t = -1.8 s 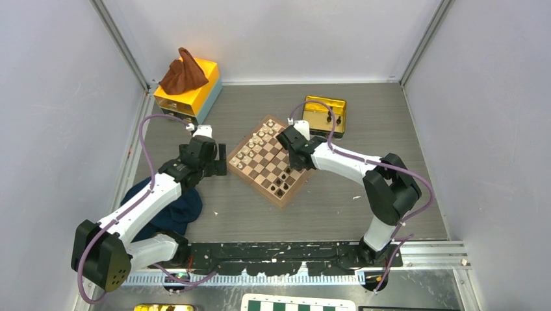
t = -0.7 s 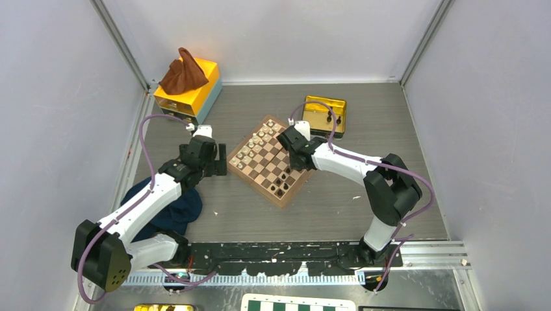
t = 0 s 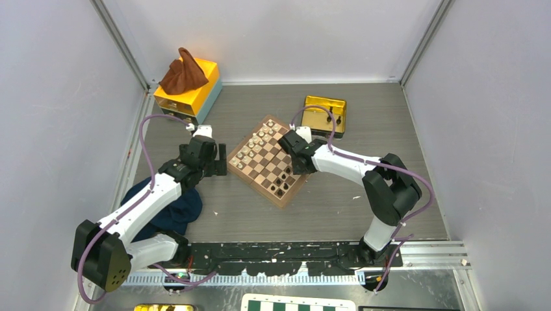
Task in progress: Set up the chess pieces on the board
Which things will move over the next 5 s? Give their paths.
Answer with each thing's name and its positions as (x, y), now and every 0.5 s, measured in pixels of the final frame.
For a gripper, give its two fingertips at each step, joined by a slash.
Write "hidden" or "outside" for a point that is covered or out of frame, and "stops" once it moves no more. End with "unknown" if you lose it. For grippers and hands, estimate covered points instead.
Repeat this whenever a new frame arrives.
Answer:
robot's right gripper: (300, 170)/(306, 170) (300, 170)/(307, 170) (300, 171)/(307, 170) (300, 170)/(307, 169) (299, 166)/(307, 165) (296, 140)/(308, 140) (313, 115)/(325, 116) (323, 111)/(334, 113) (326, 106)/(336, 109) stops

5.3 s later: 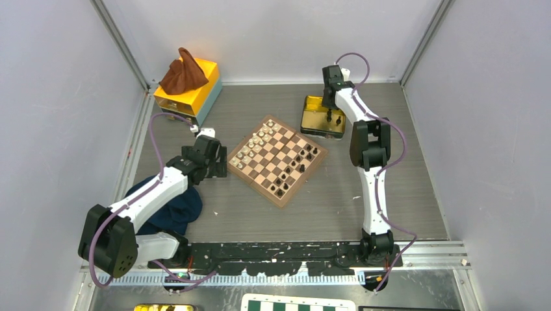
robot's right gripper: (329, 107)/(333, 108) (329, 109)/(332, 109) (331, 104)/(334, 104) (324, 107)/(327, 108) (305, 127)/(309, 127) (293, 154)/(297, 153) (293, 168)/(296, 168) stops

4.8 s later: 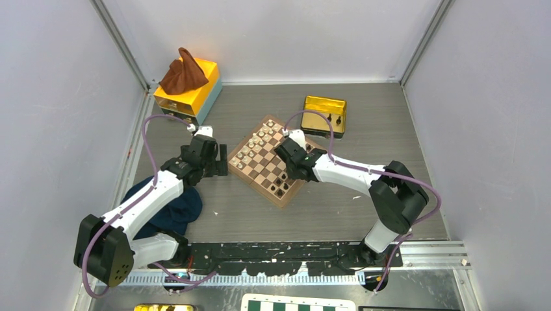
robot's right gripper: (295, 172)/(298, 171) (295, 170)/(298, 170) (295, 170)/(298, 169) (294, 170)/(298, 169) (295, 172)/(301, 171) (294, 168)/(299, 167) (292, 149)/(300, 148) (313, 124)/(326, 125) (323, 120)/(335, 122) (326, 111)/(337, 114) (325, 111)/(334, 113)

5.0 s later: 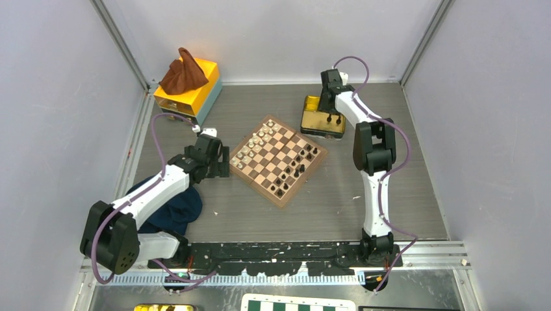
robot's right gripper: (325, 111)/(334, 113) (326, 112)/(334, 114) (328, 117)/(333, 118) (329, 117)/(335, 118) (331, 117)/(333, 118) (331, 117)/(334, 118) (333, 113)/(335, 113) (323, 109)/(325, 110) (298, 129)/(301, 128) (292, 156)/(295, 155) (290, 173)/(293, 172)

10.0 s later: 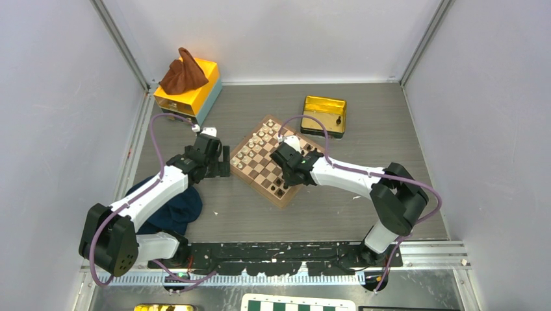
robot's right gripper: (290, 180)/(295, 178) (291, 178)/(296, 177) (284, 155)/(296, 152) (308, 119)/(320, 119) (330, 112)/(341, 114) (332, 112)/(343, 114) (334, 114)/(344, 116) (335, 117)/(342, 118) (338, 117)/(341, 117) (339, 117)/(341, 117) (339, 111)/(341, 112)

